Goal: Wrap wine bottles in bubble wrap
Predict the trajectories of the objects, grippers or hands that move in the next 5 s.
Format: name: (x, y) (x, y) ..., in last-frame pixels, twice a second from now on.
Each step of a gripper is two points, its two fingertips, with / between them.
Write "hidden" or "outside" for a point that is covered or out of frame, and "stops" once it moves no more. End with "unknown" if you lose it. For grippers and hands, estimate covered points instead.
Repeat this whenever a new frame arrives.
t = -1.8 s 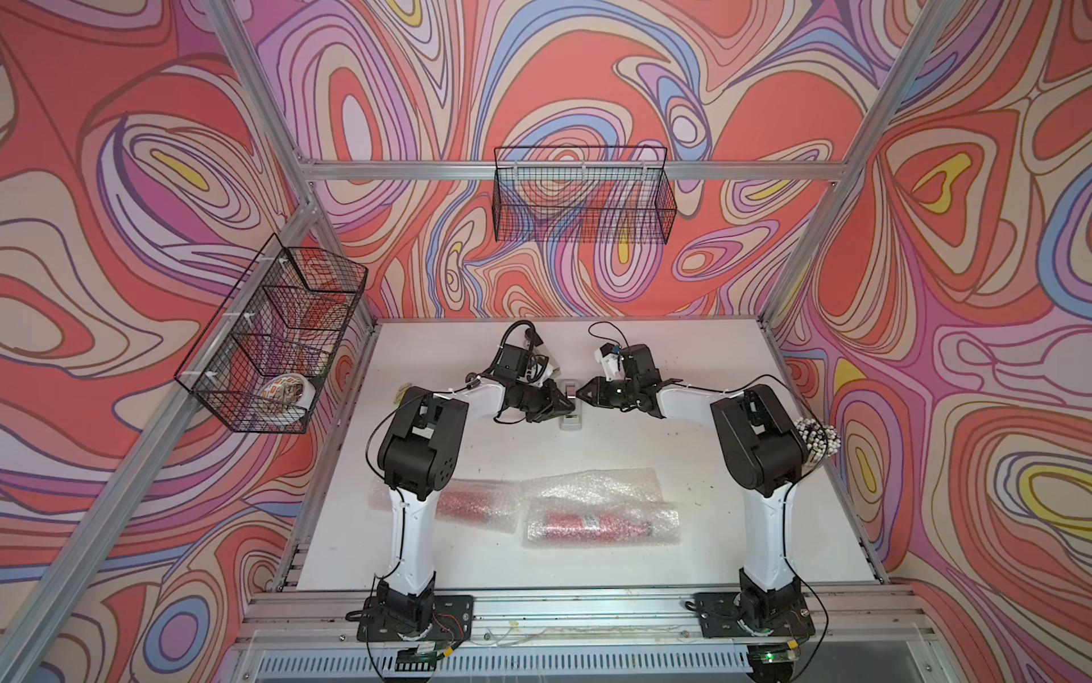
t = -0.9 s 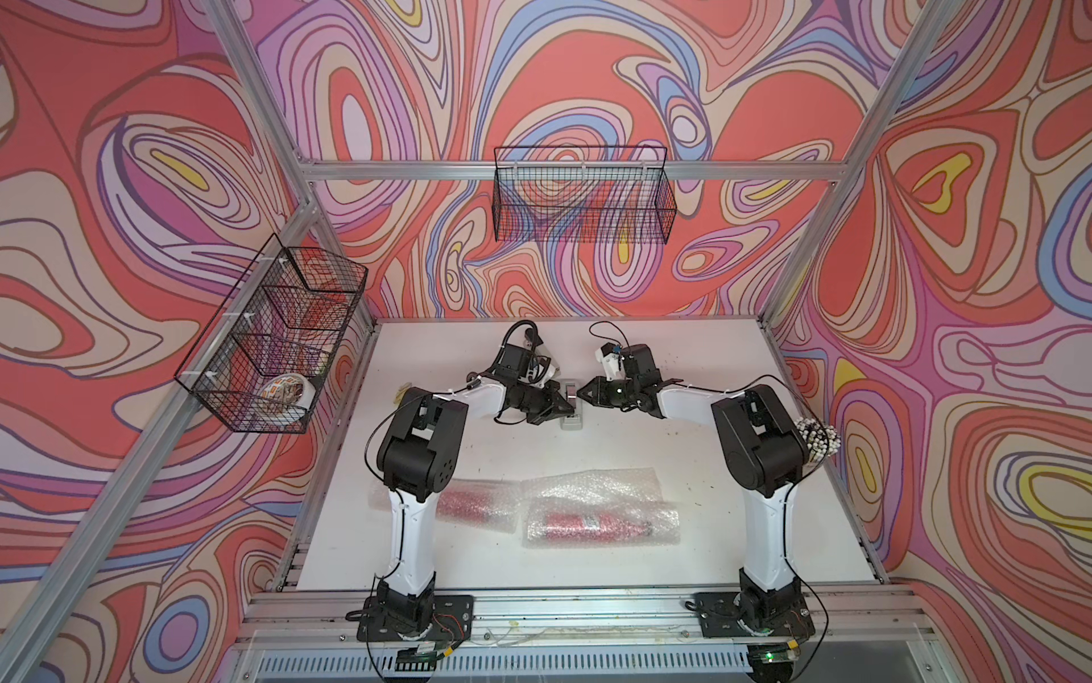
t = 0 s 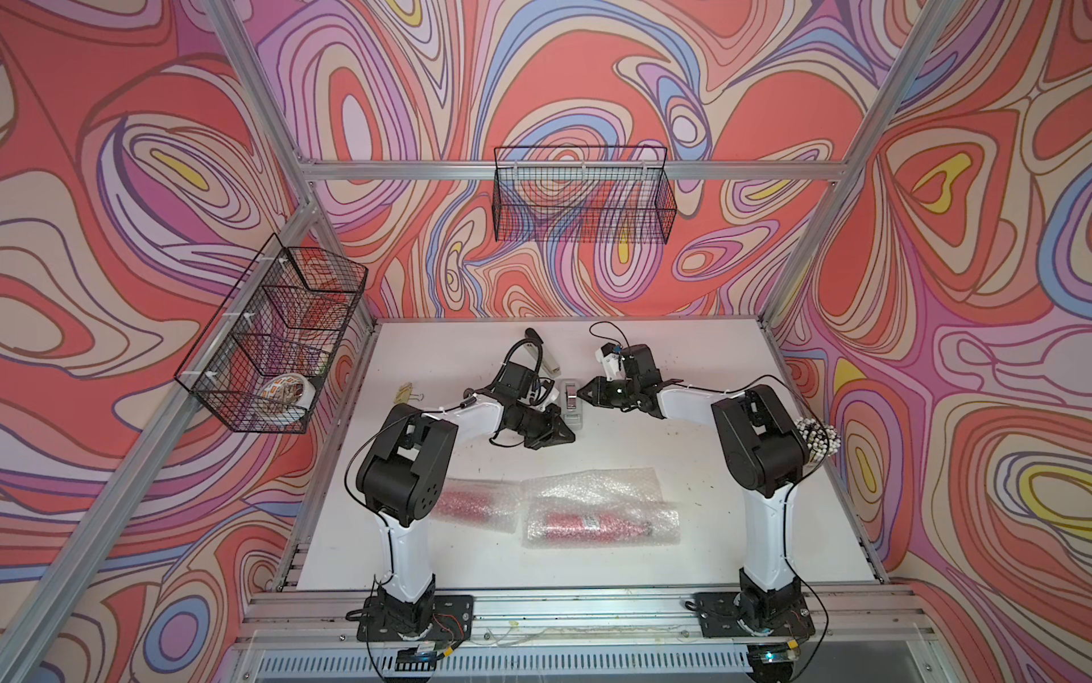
robot's left gripper: (573, 439)/(575, 438) (564, 406)/(578, 398) (565, 414)/(578, 405) (564, 410)/(577, 402) (563, 408)/(577, 400) (563, 409)/(576, 401) (565, 408)/(577, 401) (567, 411)/(578, 404) (571, 408)/(580, 401) stops

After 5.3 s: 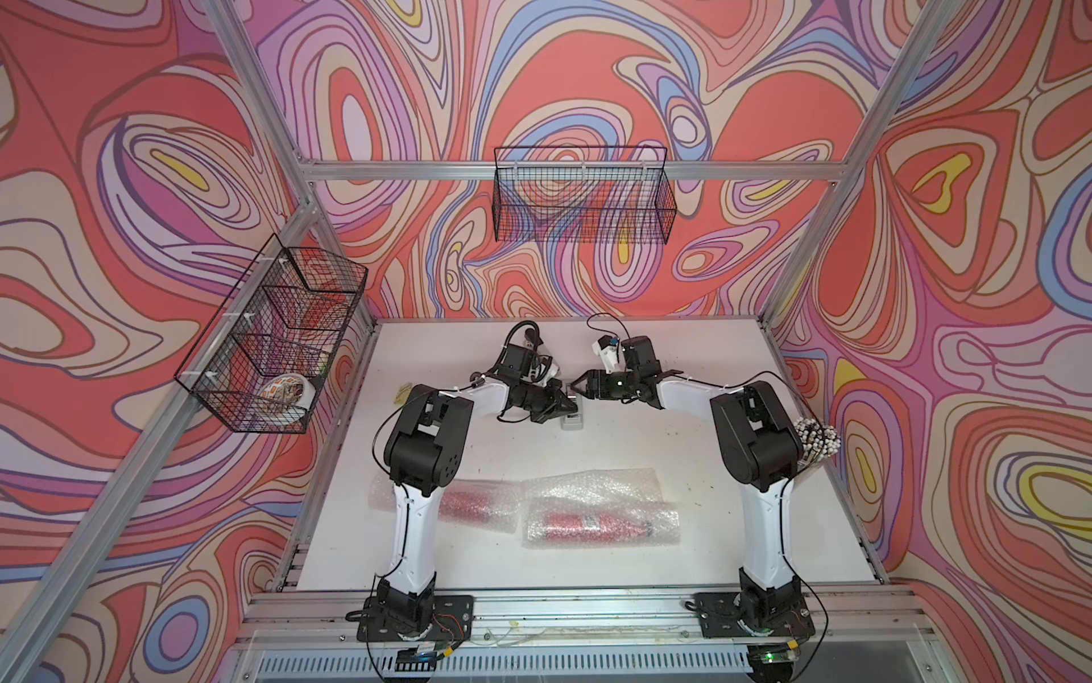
robot's left gripper: (578, 410)/(578, 409) (578, 412)/(578, 411) (578, 414)/(579, 414) (581, 415)/(582, 415) (575, 439)/(576, 438) (574, 443)/(574, 442) (572, 448)/(572, 448) (563, 443)/(564, 443) (542, 463)/(542, 463) (525, 474)/(526, 474) (524, 474)/(525, 474)
robot's right gripper: (572, 386)/(587, 387) (589, 393)/(603, 395) (577, 404)/(587, 407) (576, 402)/(581, 404) (576, 401)/(581, 403) (576, 401)/(581, 403) (575, 400)/(581, 401) (585, 405)/(603, 400) (571, 469)/(585, 447) (574, 492)/(580, 469) (588, 514)/(591, 491)

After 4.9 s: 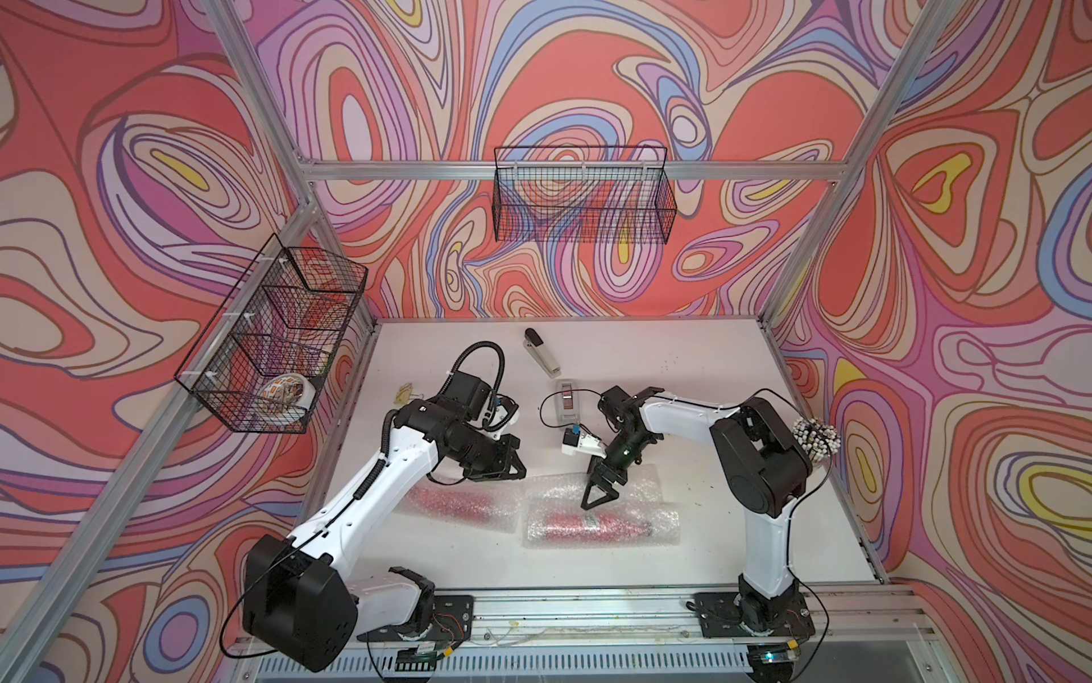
robot's left gripper: (524, 474)/(525, 474) (525, 475)/(526, 475) (527, 476)/(528, 476) (535, 475)/(536, 475) (562, 491)/(563, 491) (572, 512)/(573, 512) (575, 520)/(576, 520) (576, 526)/(577, 526) stops
robot's right gripper: (585, 508)/(588, 486) (588, 528)/(587, 492) (591, 541)/(588, 498) (589, 537)/(586, 513) (587, 535)/(585, 514) (588, 536)/(584, 514) (587, 536)/(584, 515) (592, 543)/(588, 512) (592, 542)/(592, 498) (574, 500)/(587, 480) (576, 513)/(587, 500)

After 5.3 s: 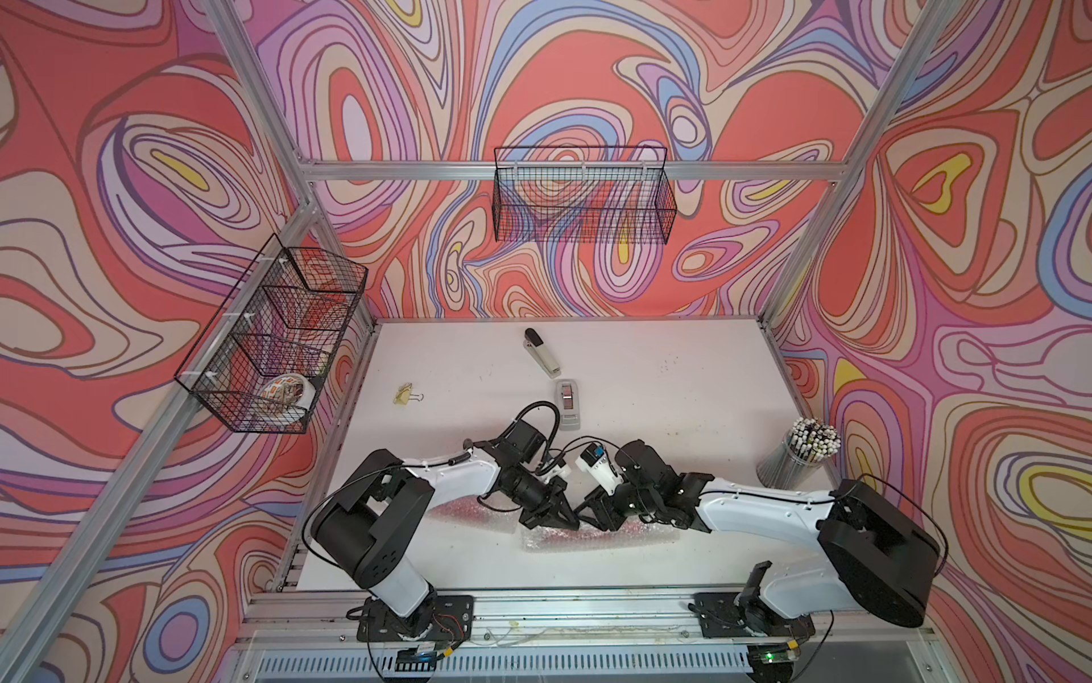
robot's left gripper: (577, 529)/(578, 528) (576, 530)/(579, 528) (572, 529)/(578, 526) (565, 530)/(574, 526) (564, 507)/(572, 505) (574, 511)/(575, 510) (572, 510)/(573, 510) (578, 521)/(579, 521) (576, 534)/(577, 533) (572, 546)/(573, 546) (571, 545)/(572, 545)

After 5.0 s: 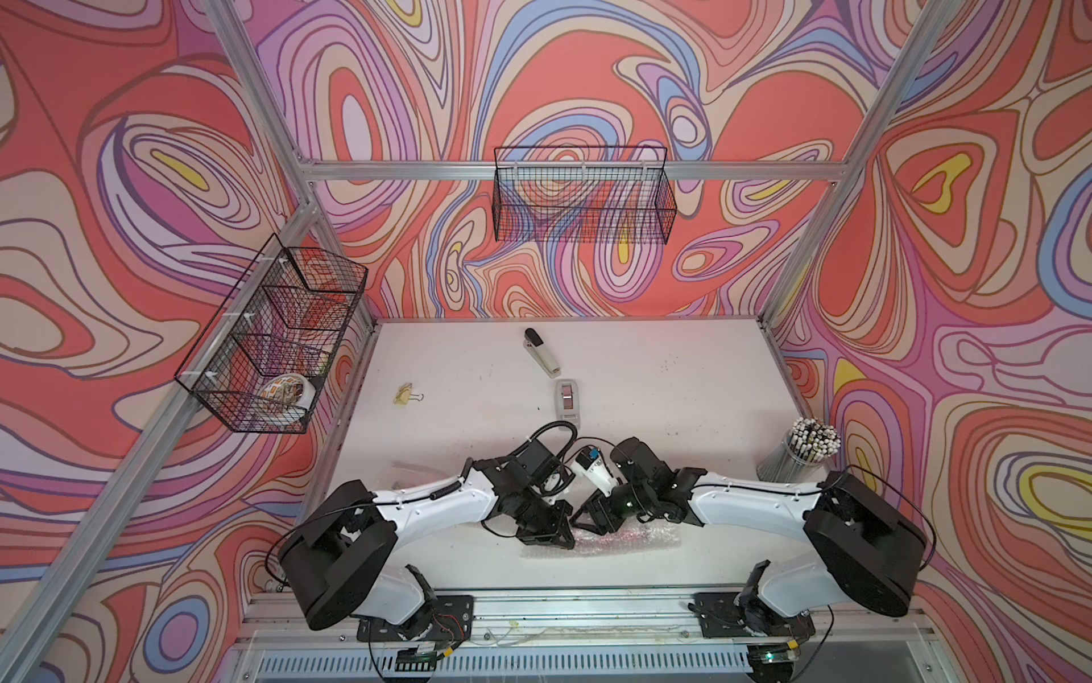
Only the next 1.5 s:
robot's left gripper: (571, 545)/(572, 545) (570, 540)/(572, 540) (555, 531)/(569, 532) (446, 426)/(493, 431)
robot's right gripper: (571, 524)/(583, 511) (575, 516)/(591, 505) (590, 486)/(612, 471) (638, 412)/(675, 403)

